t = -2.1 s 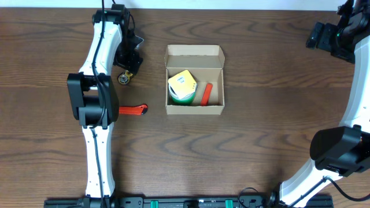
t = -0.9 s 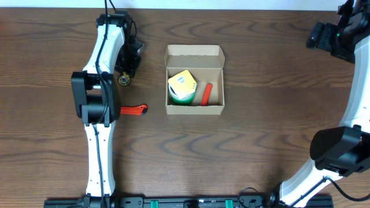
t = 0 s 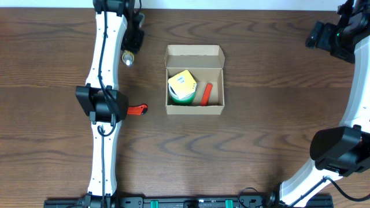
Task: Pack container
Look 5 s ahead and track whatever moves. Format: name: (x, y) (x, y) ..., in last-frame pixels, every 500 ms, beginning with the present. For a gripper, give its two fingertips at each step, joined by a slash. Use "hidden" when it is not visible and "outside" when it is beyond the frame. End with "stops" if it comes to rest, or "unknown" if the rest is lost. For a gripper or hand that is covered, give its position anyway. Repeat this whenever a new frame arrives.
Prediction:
correction tape dispenser: (129, 55) (143, 50) (178, 54) (200, 67) (203, 84) (207, 94) (210, 99) (216, 95) stops
robot's left gripper: (126, 46)/(134, 48) (135, 41)/(143, 43) (175, 40)/(185, 42) (209, 66)/(219, 67) (200, 80)/(209, 81) (204, 87)/(213, 88) (204, 88)/(220, 91) (193, 75)/(209, 79) (159, 49)/(180, 56) (98, 98)/(124, 104) (122, 119)/(143, 128)

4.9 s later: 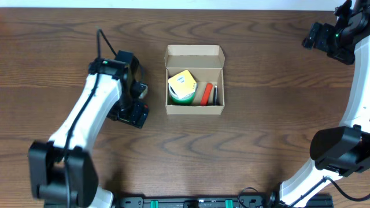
red utility knife: (127, 110) (125, 110) (127, 110) (126, 111) (126, 112) (124, 99) (120, 77) (117, 65) (153, 73) (191, 90) (193, 101)
robot's left gripper: (120, 117)/(142, 126) (118, 108)/(137, 122) (117, 94)/(129, 114) (123, 104)/(133, 121) (128, 109)/(131, 114) (128, 100)/(129, 101) (118, 75)/(120, 76) (113, 63)/(116, 64) (163, 63)/(164, 65) (198, 89)/(198, 92) (197, 100)/(197, 102)
robot's right gripper: (305, 42)/(332, 53) (304, 41)/(332, 52) (304, 40)/(332, 51) (298, 47)/(324, 57) stops

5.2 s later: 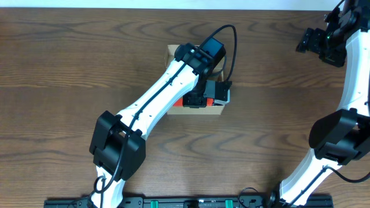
robot's left gripper: (199, 99)/(198, 101) (201, 92)/(201, 94) (195, 97)/(195, 99) (195, 89)/(195, 99) (193, 65)/(198, 80) (140, 42)/(153, 49) (112, 47)/(113, 47) (134, 60)/(134, 60) (144, 62)/(144, 61) (149, 65)/(149, 65) (157, 63)/(157, 62)
robot's right gripper: (298, 49)/(323, 59) (298, 49)/(323, 59) (298, 49)/(323, 59) (298, 49)/(323, 59) (298, 50)/(322, 60) (273, 49)/(293, 53) (250, 51)/(250, 51) (236, 63)/(236, 63) (229, 67)/(229, 67) (227, 68)/(227, 68) (223, 64)/(223, 64)

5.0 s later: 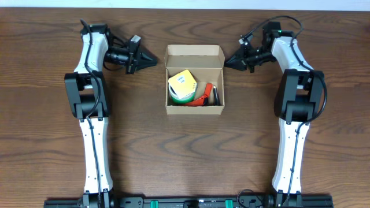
correction tape dispenser: (216, 95) (216, 95) (216, 95) (216, 95) (214, 93) (213, 92) (208, 89) hidden hidden hidden hidden
cardboard box with hinged lid: (195, 80) (195, 77) (194, 74) (194, 71) (192, 74) (190, 77) (187, 85) (185, 91) stops
robot's left gripper: (157, 63)/(157, 62) (159, 59)/(160, 59) (160, 48)/(160, 47) (162, 51)/(162, 51) (171, 50)/(171, 50) (167, 36)/(167, 35) (160, 53)/(161, 52) (155, 53)/(155, 53) (144, 52)/(145, 52) (152, 95)/(153, 95) (168, 108)/(168, 109)
robot's right gripper: (224, 64)/(224, 64) (215, 60)/(215, 60) (214, 58)/(214, 58) (216, 51)/(216, 51) (216, 55)/(216, 55) (222, 42)/(222, 42) (212, 50)/(212, 50) (215, 53)/(215, 53) (223, 59)/(223, 59) (223, 63)/(223, 63) (215, 84)/(215, 84)

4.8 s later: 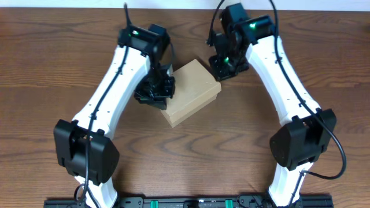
cardboard box with hinged lid: (185, 92) (185, 92) (185, 91) (186, 87) (186, 87) (186, 87) (186, 87) (187, 87) (190, 87) stops
robot's left gripper: (165, 107)/(166, 107) (168, 115)/(168, 115) (167, 111)/(168, 111) (168, 106)/(168, 106) (159, 101)/(160, 101) (143, 89)/(146, 89) (138, 87)/(141, 87) (147, 84)/(150, 84) (157, 74)/(159, 73) (157, 73)/(159, 72) (111, 42)/(112, 42)
robot's right gripper: (216, 79)/(216, 79) (215, 88)/(215, 88) (214, 88)/(214, 88) (214, 90)/(214, 90) (212, 88)/(212, 88) (211, 86)/(211, 86) (218, 75)/(218, 75) (223, 74)/(223, 74) (223, 75)/(223, 75) (223, 70)/(223, 70) (248, 26)/(248, 26)

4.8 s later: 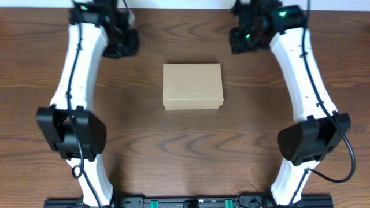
robot's left gripper: (129, 49)/(131, 49) (90, 39)/(92, 39) (27, 55)/(66, 52) (17, 57)/(69, 53) stops
robot's right gripper: (237, 42)/(237, 42) (265, 12)/(265, 12) (279, 16)/(323, 9) (278, 31)/(324, 24) (278, 32)/(324, 25) (278, 32)/(325, 25) (290, 50)/(339, 45) (271, 100)/(307, 100) (265, 114)/(299, 115) (262, 116)/(294, 116) (262, 116)/(294, 116)

